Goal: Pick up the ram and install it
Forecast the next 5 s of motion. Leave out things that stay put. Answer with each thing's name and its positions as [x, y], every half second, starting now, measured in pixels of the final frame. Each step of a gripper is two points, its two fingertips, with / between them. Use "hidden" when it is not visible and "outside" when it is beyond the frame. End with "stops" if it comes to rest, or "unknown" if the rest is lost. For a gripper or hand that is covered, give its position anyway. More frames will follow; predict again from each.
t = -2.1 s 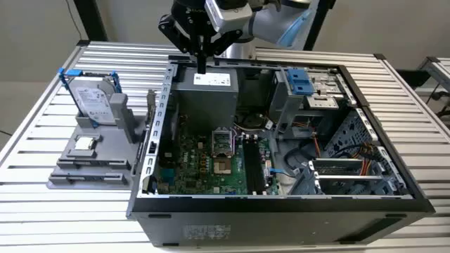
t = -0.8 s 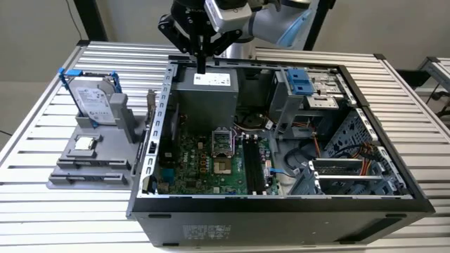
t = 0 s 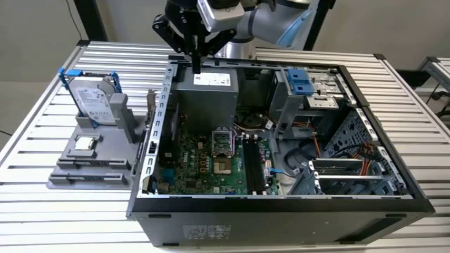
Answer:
gripper: [197, 70]/[197, 70] [194, 70]/[194, 70] [191, 70]/[191, 70] [186, 70]/[186, 70] [180, 70]/[180, 70] [174, 70]/[174, 70] [172, 70]/[172, 70] [169, 69]/[169, 69] [164, 69]/[164, 69] [160, 69]/[160, 69] [155, 69]/[155, 69]

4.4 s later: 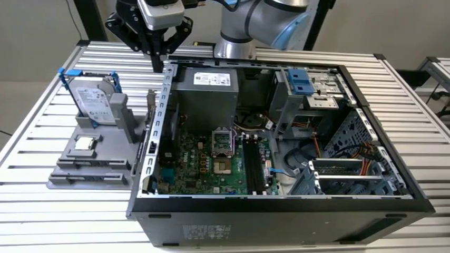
gripper: [160, 69]/[160, 69] [156, 69]/[156, 69] [152, 69]/[152, 69] [148, 69]/[148, 69] [143, 69]/[143, 69] [139, 68]/[139, 68] [134, 68]/[134, 68] [129, 68]/[129, 68] [122, 68]/[122, 68] [116, 68]/[116, 68] [110, 67]/[110, 67]

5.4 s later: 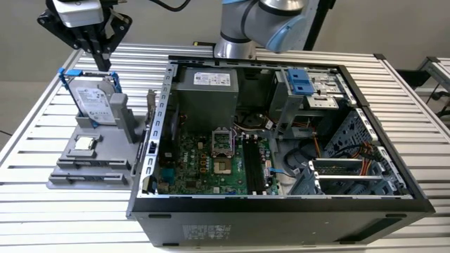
gripper: [105, 67]/[105, 67] [101, 67]/[101, 67] [95, 67]/[95, 67] [90, 67]/[90, 67] [85, 67]/[85, 67] [81, 66]/[81, 66] [76, 66]/[76, 66] [72, 66]/[72, 66] [72, 66]/[72, 66] [70, 69]/[70, 69] [69, 71]/[69, 71]

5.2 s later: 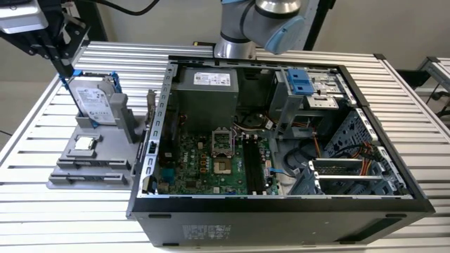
gripper: [68, 73]/[68, 73] [66, 76]/[66, 76] [63, 81]/[63, 81] [60, 85]/[60, 85] [57, 89]/[57, 89] [55, 92]/[55, 92] [54, 94]/[54, 94] [54, 95]/[54, 95] stops

